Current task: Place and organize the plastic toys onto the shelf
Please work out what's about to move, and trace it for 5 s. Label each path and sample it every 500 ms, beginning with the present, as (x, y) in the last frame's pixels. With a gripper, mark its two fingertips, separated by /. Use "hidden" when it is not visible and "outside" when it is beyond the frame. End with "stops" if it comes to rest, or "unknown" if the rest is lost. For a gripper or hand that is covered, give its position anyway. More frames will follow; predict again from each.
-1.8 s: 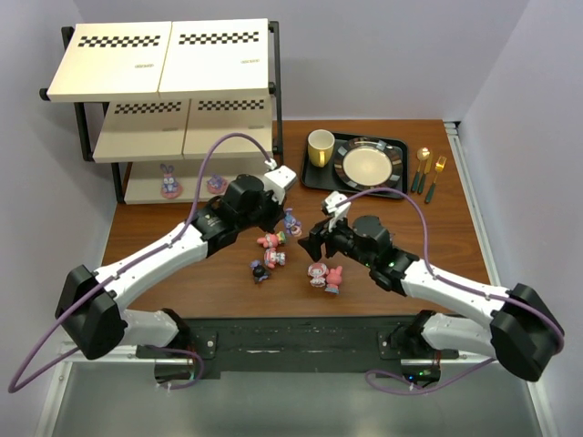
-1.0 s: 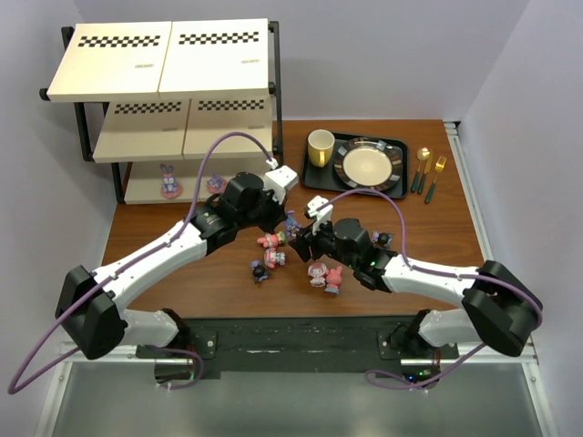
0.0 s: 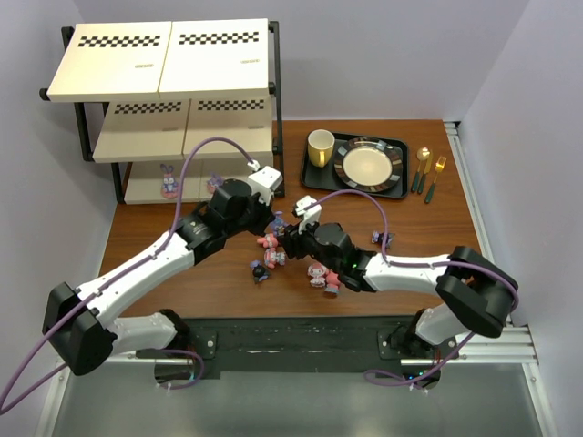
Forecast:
purple bunny toy: (279, 224) (279, 223) (272, 213) (249, 197) (247, 182) (252, 179) stops
robot's left gripper: (273, 216)/(273, 216) (273, 215)/(273, 215) (248, 203)/(270, 213) (170, 206)/(205, 203) (150, 212)/(185, 204) (148, 212)/(182, 203) (147, 212)/(182, 203) (148, 212)/(182, 203) (160, 210)/(194, 204) (196, 211)/(229, 213) (230, 230)/(257, 231)
robot's right gripper: (278, 236)/(288, 229) (280, 232)/(283, 230) (272, 225)/(277, 222) (250, 206)/(256, 204) (245, 190)/(251, 188) (252, 187)/(258, 187) (251, 188)/(260, 187) (249, 192)/(267, 190) (257, 207)/(282, 200) (287, 222)/(312, 212) (302, 244)/(324, 231)

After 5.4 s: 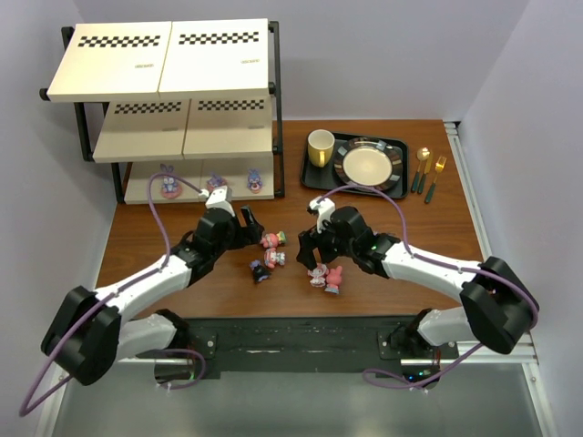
pink bunny toy with green base: (271, 239) (272, 239) (273, 239) (278, 238) (283, 233) (288, 233) (290, 235) (289, 234) (286, 236) (281, 238) (278, 241)
robot's left gripper: (238, 232)/(262, 228) (255, 238)/(273, 232) (260, 242)/(274, 237) (268, 237)/(270, 237) (268, 228)/(269, 228) (277, 226)/(279, 227) (276, 230)/(278, 229) (276, 229)/(277, 229) (276, 232)/(277, 232) (266, 235)/(267, 234) (264, 237)/(265, 236)
robot's right gripper: (298, 258)/(316, 244) (295, 262)/(312, 247) (294, 263)/(310, 248) (294, 264)/(310, 249) (292, 264)/(308, 249) (294, 254)/(308, 238) (290, 250)/(300, 239) (294, 244)/(297, 242) (296, 244)/(296, 244) (291, 250)/(304, 235) (286, 250)/(296, 226)

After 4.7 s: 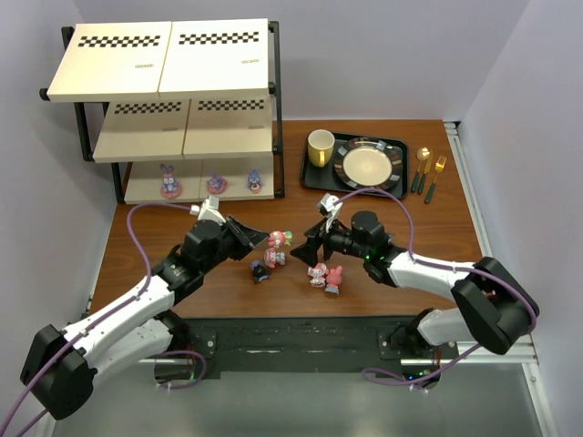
pink bunny toy with green base: (279, 239) (278, 242) (279, 242) (279, 240) (280, 232) (281, 230) (281, 232) (281, 233) (277, 227) (247, 138) (169, 75)
robot's left gripper: (265, 236)/(266, 235) (264, 237)/(266, 236) (266, 237)/(267, 236) (263, 237)/(269, 233) (238, 206)/(262, 222) (259, 220)/(274, 256) (271, 219)/(281, 253) (280, 223)/(286, 246) (278, 224)/(283, 239) (248, 147)/(261, 156) (172, 67)/(191, 68)
robot's right gripper: (290, 251)/(303, 234) (281, 256)/(288, 229) (282, 253)/(286, 233) (282, 247)/(284, 236) (283, 245)/(284, 236) (278, 249)/(275, 240) (279, 250)/(276, 241) (279, 253)/(275, 243) (280, 258)/(273, 238) (288, 256)/(292, 226) (294, 259)/(303, 232)

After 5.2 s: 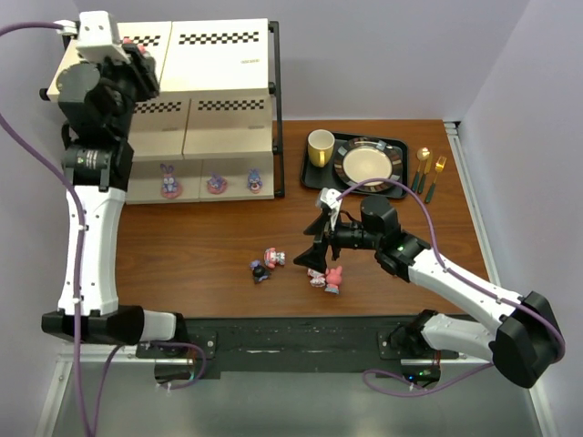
pink bunny toy with green base: (139, 55) (87, 56) (89, 49) (86, 53) stops
robot's left gripper: (132, 59)/(151, 58) (73, 53)/(91, 50) (78, 49)/(96, 48) (77, 59)/(95, 57) (78, 61)/(95, 59) (69, 61)/(100, 58) (77, 80)/(113, 74) (188, 180)/(215, 179) (247, 245)/(268, 242) (269, 254)/(280, 252) (278, 253)/(285, 253)
robot's right gripper: (294, 259)/(303, 233) (294, 264)/(301, 238) (293, 266)/(300, 241) (293, 267)/(300, 242) (292, 267)/(300, 243) (292, 267)/(300, 243) (295, 261)/(307, 237) (303, 266)/(321, 245) (303, 265)/(322, 247) (303, 269)/(323, 251) (298, 273)/(315, 256)

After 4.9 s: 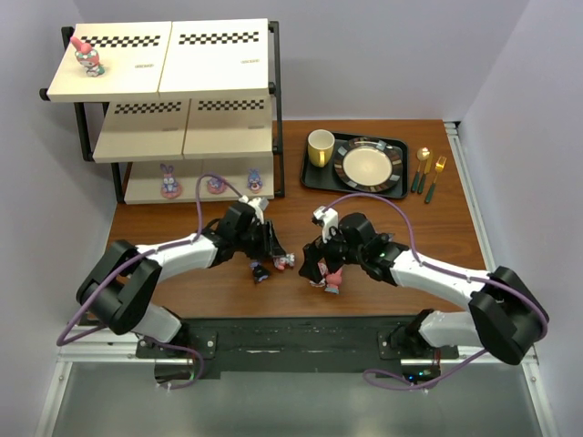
pink and white toy with round hat: (283, 260) (287, 251) (289, 247) (290, 247) (288, 242) (285, 221) stops
robot's left gripper: (276, 254)/(284, 253) (281, 239)/(287, 242) (285, 240)/(290, 247) (288, 241)/(293, 248) (270, 217)/(293, 224) (260, 219)/(282, 211) (270, 219)/(289, 210) (277, 223)/(295, 216) (273, 217)/(293, 210) stops
robot's right gripper: (300, 272)/(318, 254) (292, 268)/(305, 254) (291, 266)/(299, 254) (292, 261)/(294, 256) (283, 254)/(287, 246) (280, 230)/(286, 223) stops

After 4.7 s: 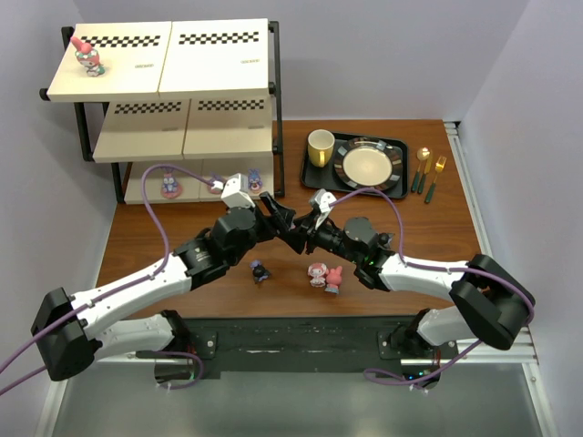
pink and white toy with round hat: (288, 222) (288, 223) (281, 214) (241, 146) hidden hidden hidden hidden (127, 63) stops
robot's left gripper: (271, 217)/(293, 211) (273, 219)/(291, 215) (270, 211)/(290, 209) (236, 136)/(263, 139) (160, 60)/(192, 62) (99, 49)/(130, 49) (110, 54)/(139, 56) (111, 53)/(140, 55) (111, 55)/(140, 57) (109, 56)/(143, 59) (98, 56)/(143, 57)
robot's right gripper: (278, 231)/(283, 223) (278, 232)/(283, 224) (274, 239)/(289, 219) (288, 248)/(306, 223) (293, 259)/(310, 235) (290, 266)/(306, 242) (289, 269)/(304, 245) stops

